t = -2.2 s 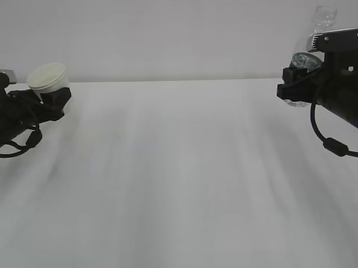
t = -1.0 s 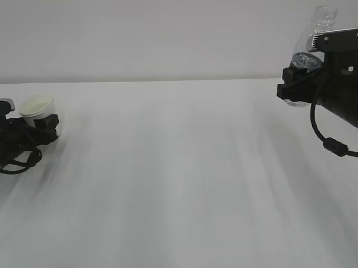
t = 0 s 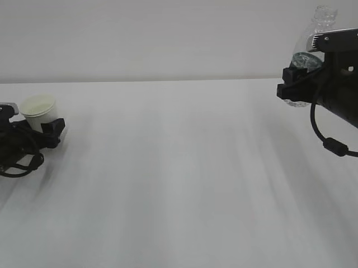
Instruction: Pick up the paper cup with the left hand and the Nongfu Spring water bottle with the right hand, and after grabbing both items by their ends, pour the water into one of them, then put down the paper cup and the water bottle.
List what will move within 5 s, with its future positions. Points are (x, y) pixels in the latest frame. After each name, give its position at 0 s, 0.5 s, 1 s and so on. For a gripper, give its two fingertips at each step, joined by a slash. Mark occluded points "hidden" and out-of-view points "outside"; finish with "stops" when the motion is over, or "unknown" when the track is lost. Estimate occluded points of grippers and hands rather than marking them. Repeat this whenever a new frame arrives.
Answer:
clear water bottle with green label: (309, 58) (309, 58) (309, 58) (309, 58) (310, 56) (300, 65) (285, 83) (274, 95) (271, 98) (268, 98) (267, 104)
robot's left gripper: (38, 121)/(64, 121) (30, 117)/(57, 117) (21, 128)/(48, 128) (9, 119)/(38, 119) (0, 94)/(29, 94) (1, 89)/(30, 90) (5, 90)/(34, 92) (7, 92)/(35, 94) (8, 93)/(37, 96) stops
robot's right gripper: (287, 77)/(309, 73) (287, 77)/(309, 73) (287, 77)/(309, 73) (287, 77)/(309, 73) (287, 73)/(310, 70) (281, 84)/(302, 81) (267, 104)/(286, 101) (258, 113)/(276, 109) (255, 113)/(273, 109) (251, 112)/(272, 108) (249, 111)/(273, 107)

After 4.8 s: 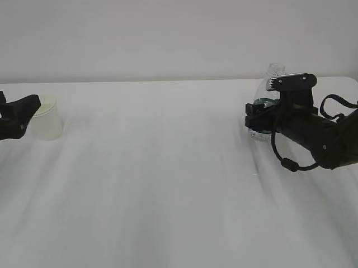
robot's left gripper: (10, 94)/(38, 97) (10, 94)/(38, 97) (10, 94)/(38, 97) (11, 95)/(38, 97) (11, 95)/(38, 98) (11, 94)/(38, 97) outside/(22, 72) outside outside outside outside
robot's right gripper: (249, 111)/(273, 107) (248, 112)/(272, 108) (250, 108)/(275, 104) (253, 110)/(278, 106) (256, 118)/(281, 114) (263, 101)/(290, 97) (267, 84)/(295, 78) (284, 64)/(316, 58) (308, 42)/(343, 36) (334, 25)/outside outside

